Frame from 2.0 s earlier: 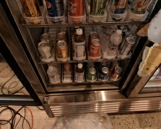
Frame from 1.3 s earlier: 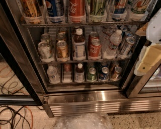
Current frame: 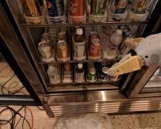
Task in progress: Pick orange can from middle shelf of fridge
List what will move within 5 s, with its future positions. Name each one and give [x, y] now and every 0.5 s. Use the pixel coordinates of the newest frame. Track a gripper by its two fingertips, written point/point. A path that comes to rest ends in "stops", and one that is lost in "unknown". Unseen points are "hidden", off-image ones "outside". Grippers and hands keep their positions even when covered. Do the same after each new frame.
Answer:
robot gripper: [108, 72]/[125, 41] [98, 71]/[117, 41] [92, 72]/[115, 43] [88, 75]/[114, 46] [85, 77]/[114, 50] [88, 79]/[118, 61] [85, 80]/[115, 64] [84, 81]/[114, 64] [80, 84]/[110, 66] [72, 88]/[99, 64] [69, 89]/[95, 63]

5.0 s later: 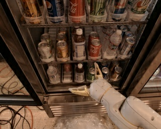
robot gripper: [69, 89]/[95, 63] [65, 88]/[93, 64] [58, 86]/[88, 63] [53, 85]/[84, 63] [51, 84]/[83, 62] [50, 80]/[82, 63] [49, 79]/[82, 63] [49, 76]/[82, 62] [49, 73]/[81, 60] [49, 69]/[81, 59] [51, 67]/[78, 58]

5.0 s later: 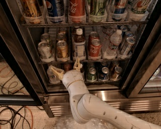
robot gripper: [51, 67]/[78, 58] [54, 64]/[75, 57] [56, 63]/[72, 57] [56, 60]/[73, 54] [55, 57]/[72, 52] [54, 55]/[70, 49] [54, 53]/[69, 48] [53, 51]/[69, 46] [53, 50]/[69, 45] [54, 49]/[68, 45] [55, 48]/[68, 45]

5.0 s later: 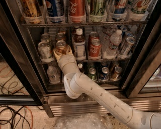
orange can: [62, 50] [62, 50] [62, 49] [62, 47] [63, 46] [66, 47] [70, 51] [68, 55] [59, 60] [63, 63] [75, 68]
robot gripper: [55, 48]/[68, 45] [55, 49]/[68, 45] [55, 47]/[68, 44] [54, 46]/[68, 42] [55, 45]/[70, 41] [58, 47]/[72, 41] [62, 52]/[75, 44] [59, 57]/[73, 50] [50, 65]/[63, 54] [55, 71]/[66, 57] [67, 75]/[78, 62]

